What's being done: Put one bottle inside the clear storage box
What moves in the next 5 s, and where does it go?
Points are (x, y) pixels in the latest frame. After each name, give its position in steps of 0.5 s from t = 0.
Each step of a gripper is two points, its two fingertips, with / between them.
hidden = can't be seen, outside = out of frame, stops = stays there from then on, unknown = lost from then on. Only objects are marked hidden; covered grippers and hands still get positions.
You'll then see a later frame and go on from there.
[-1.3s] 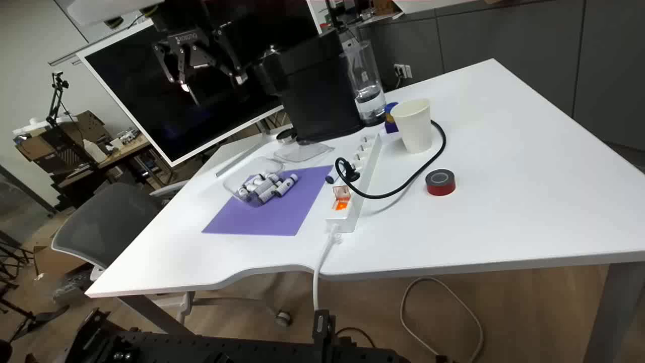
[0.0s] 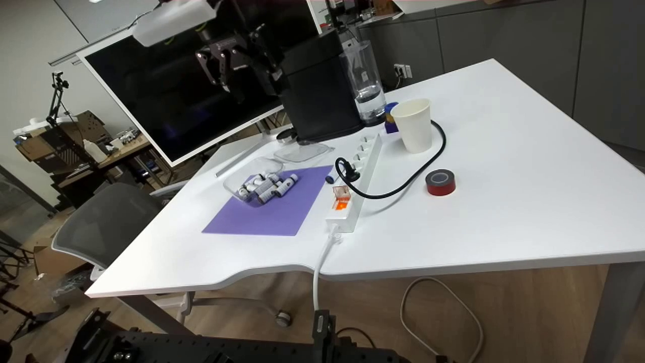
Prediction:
small white bottle with dark cap: (333, 176) (333, 176) (333, 176) (333, 176) (333, 176) (333, 176) (333, 176) (332, 174) (327, 158) (295, 159) (266, 164)
gripper: (281, 91)/(245, 100) (314, 114)/(280, 120) (321, 141)/(290, 145) (322, 149)/(292, 152) (334, 168)/(303, 173) (342, 172)/(312, 178) (342, 173)/(319, 178) (338, 176)/(329, 177) (335, 159)/(326, 161) (300, 158)/(291, 161) (268, 162)/(260, 166)

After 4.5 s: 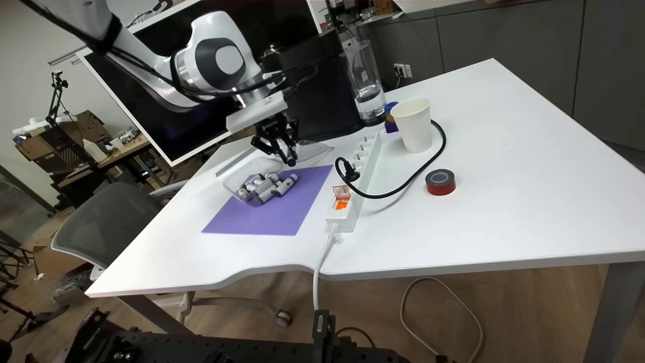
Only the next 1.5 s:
small white bottle with dark cap: (292, 159) (264, 164) (260, 172) (258, 180)
gripper: (297, 158)/(289, 162) (267, 163)/(258, 167) (265, 173)/(257, 177) (277, 170)/(254, 180)

